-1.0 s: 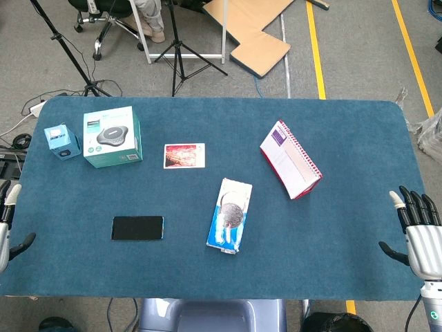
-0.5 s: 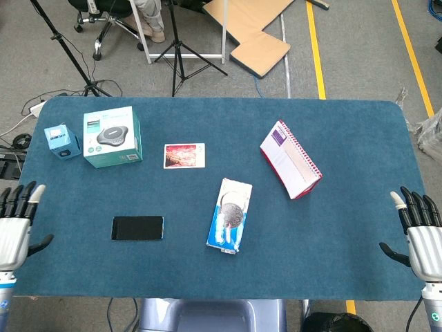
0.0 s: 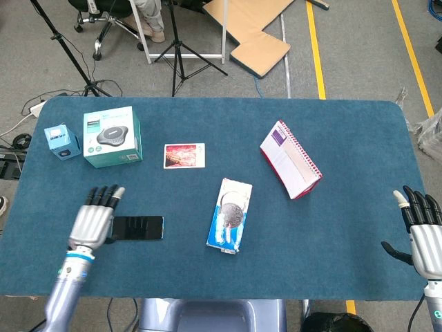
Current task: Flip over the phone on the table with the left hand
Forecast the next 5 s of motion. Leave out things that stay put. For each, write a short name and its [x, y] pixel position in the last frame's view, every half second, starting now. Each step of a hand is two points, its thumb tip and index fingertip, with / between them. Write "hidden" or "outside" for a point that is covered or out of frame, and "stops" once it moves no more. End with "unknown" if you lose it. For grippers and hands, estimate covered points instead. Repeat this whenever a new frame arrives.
smartphone with light blue case: [137, 228] [137, 228] [137, 228] [137, 228] [137, 229] [138, 229] [148, 219] [160, 216] [163, 220] [158, 222] [147, 224]
left robot hand: [114, 239]/[123, 188] [151, 244]/[157, 204] [153, 244]/[159, 208] [155, 243]/[160, 211] [155, 243]/[160, 214] [155, 241]/[159, 214] [164, 232]/[168, 203] [167, 228]/[168, 197] [163, 227]/[165, 197] [156, 226]/[160, 195] [149, 228]/[153, 190]

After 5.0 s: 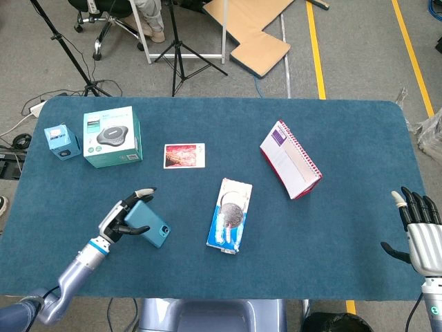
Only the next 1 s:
left robot hand: [149, 228]/[153, 190] [122, 219]/[124, 176] [101, 215]/[95, 169]

